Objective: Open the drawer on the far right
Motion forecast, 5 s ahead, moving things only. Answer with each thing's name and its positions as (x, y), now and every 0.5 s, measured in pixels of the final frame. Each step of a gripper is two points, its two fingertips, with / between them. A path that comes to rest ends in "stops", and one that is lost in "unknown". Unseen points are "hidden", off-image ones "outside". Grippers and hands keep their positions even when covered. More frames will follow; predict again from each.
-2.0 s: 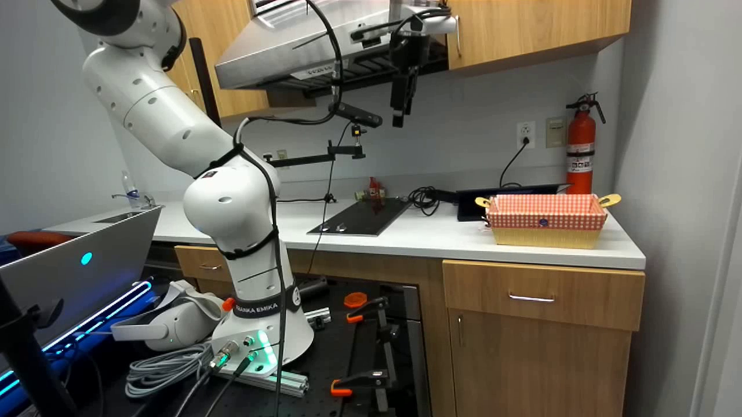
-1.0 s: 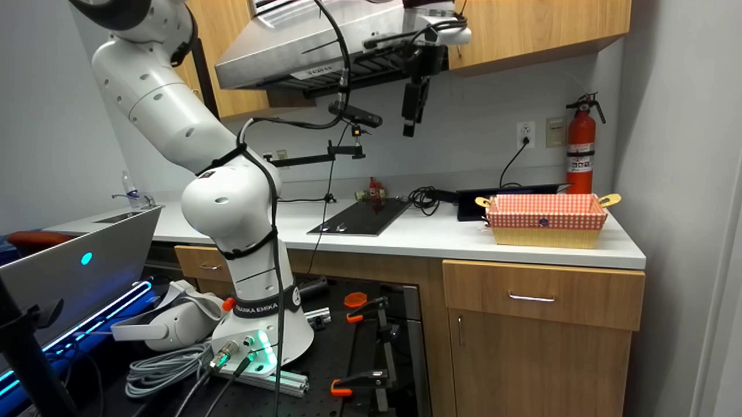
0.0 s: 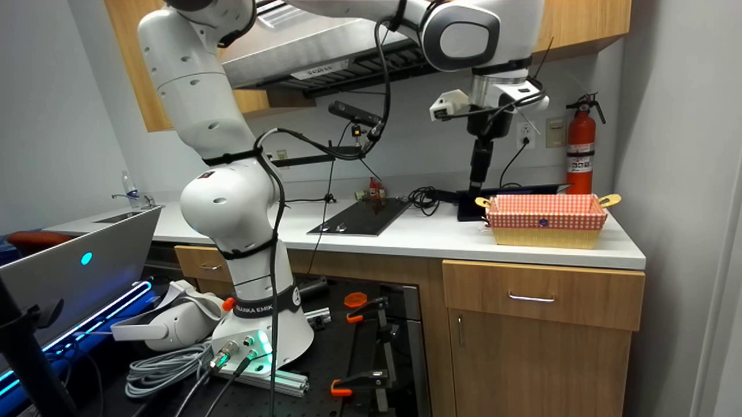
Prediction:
gripper: (474, 195)/(477, 177) (504, 225)/(503, 203) (524, 252)/(517, 229) (524, 259)/(517, 235) (528, 277)/(520, 252) (531, 296)/(523, 269) (529, 292)/(522, 262) (523, 305)/(515, 275) (529, 308)/(519, 279) (539, 307)/(527, 279) (543, 315)/(530, 287)

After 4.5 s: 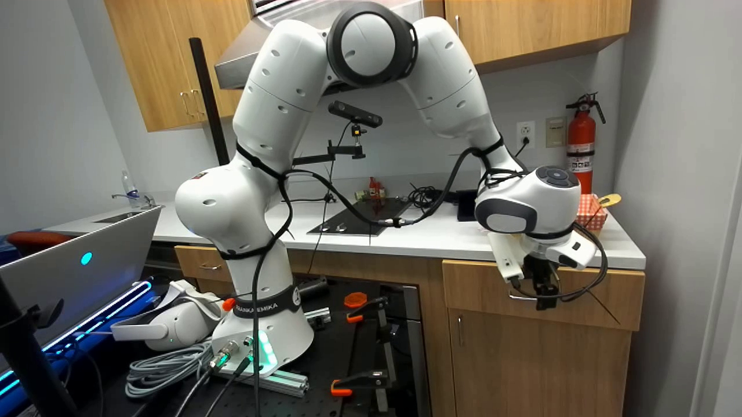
gripper: (540, 308)/(527, 279) (544, 316)/(530, 287) (550, 326)/(536, 296) (551, 328)/(538, 298) (548, 327)/(537, 297) (546, 331)/(536, 300) (544, 333)/(533, 302) (553, 349)/(541, 316) (556, 329)/(542, 297) (552, 289)/(537, 261) (538, 269)/(530, 256)

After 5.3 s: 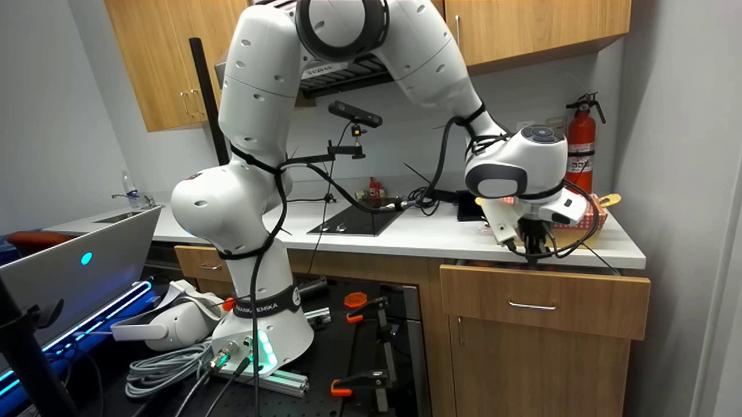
wooden drawer with metal handle: (543, 301) (543, 301) (543, 304) (544, 308) (548, 321) (551, 332) (554, 340) stops
gripper: (532, 262)/(530, 258) (523, 264)/(523, 263) (518, 269)/(518, 269) (527, 282)/(526, 282) (540, 305)/(540, 305) (540, 316)/(539, 316) (542, 330)/(541, 330) (545, 355)/(545, 355) (548, 377)/(548, 377) (550, 398)/(550, 397) (557, 408)/(556, 407)

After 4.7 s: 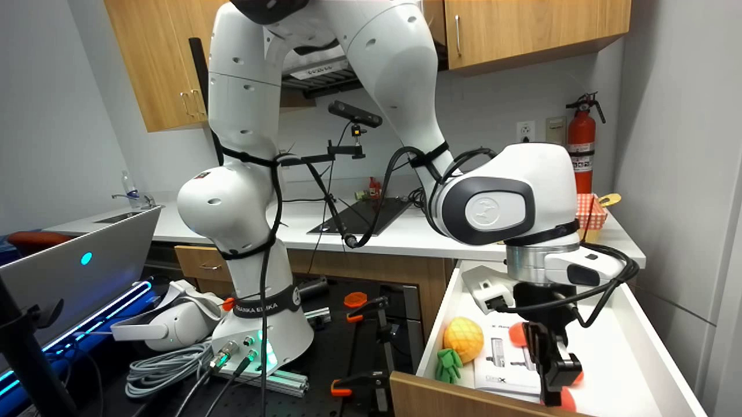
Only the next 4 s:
gripper: (552, 402)/(552, 402) (558, 391)/(558, 391) (545, 328)/(545, 328) (522, 271)/(522, 271) (519, 222)/(519, 221) (517, 196)/(517, 195) (525, 189)/(512, 184) (533, 184)/(507, 175) (533, 184)/(508, 174)

